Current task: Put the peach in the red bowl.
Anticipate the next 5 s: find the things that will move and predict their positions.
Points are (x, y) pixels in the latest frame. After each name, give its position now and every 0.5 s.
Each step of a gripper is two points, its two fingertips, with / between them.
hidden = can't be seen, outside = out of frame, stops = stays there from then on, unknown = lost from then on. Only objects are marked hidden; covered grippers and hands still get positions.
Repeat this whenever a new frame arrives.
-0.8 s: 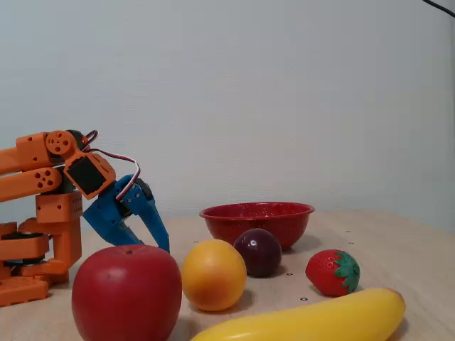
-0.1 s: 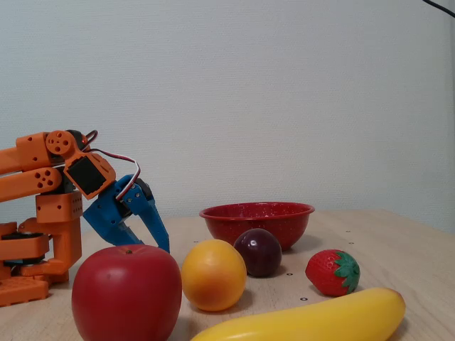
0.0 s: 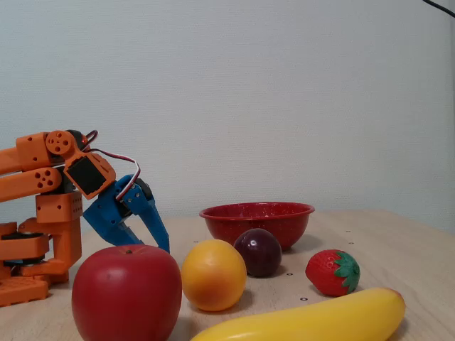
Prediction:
yellow-orange peach: (214, 275) (214, 275) (214, 275) (214, 275) (214, 275) (214, 275) (214, 275) (215, 275) (224, 226) (237, 164) (251, 169)
blue robot gripper: (164, 264)/(169, 257) (164, 264)/(169, 257) (167, 235)/(173, 229) (171, 214)/(184, 209) (171, 230)/(211, 225) (171, 260)/(244, 254) (172, 281)/(263, 274) (177, 287)/(259, 282) (195, 242)/(262, 230) (216, 184)/(267, 164) (235, 189)/(278, 168)

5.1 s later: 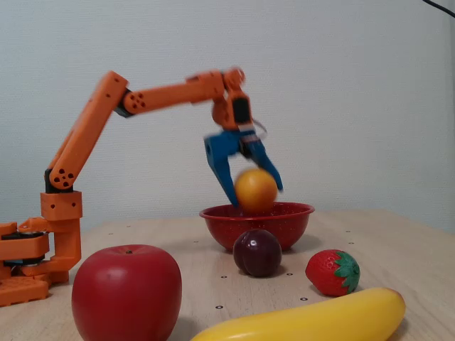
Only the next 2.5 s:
yellow-orange peach: (255, 190) (272, 213) (277, 223) (274, 223) stops
blue robot gripper: (238, 208)/(282, 190) (256, 200)/(303, 170) (244, 206)/(281, 178) (210, 220)/(229, 205) (182, 235)/(187, 229) (181, 248)/(184, 242)

